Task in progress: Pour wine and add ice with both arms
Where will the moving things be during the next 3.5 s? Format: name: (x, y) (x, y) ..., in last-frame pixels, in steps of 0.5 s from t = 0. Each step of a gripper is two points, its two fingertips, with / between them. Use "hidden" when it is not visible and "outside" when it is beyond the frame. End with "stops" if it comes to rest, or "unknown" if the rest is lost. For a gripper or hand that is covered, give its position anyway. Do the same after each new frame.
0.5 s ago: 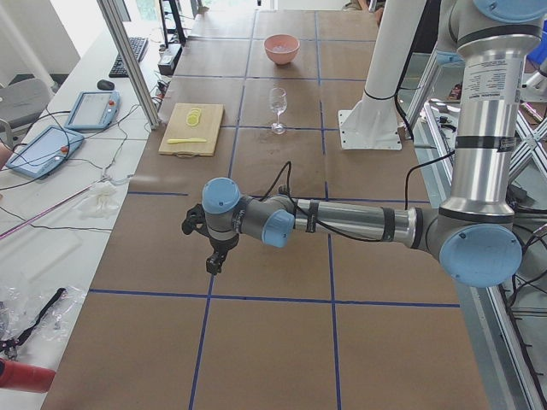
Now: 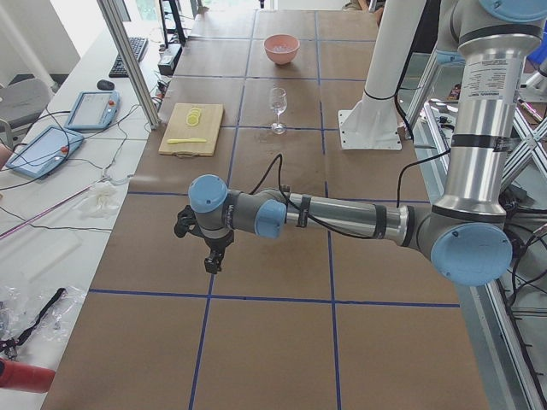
robot's left gripper: (219, 269)/(231, 243) (215, 267)/(226, 240) (221, 271)/(231, 243) (218, 270)/(230, 243) (215, 281)/(225, 252) stops

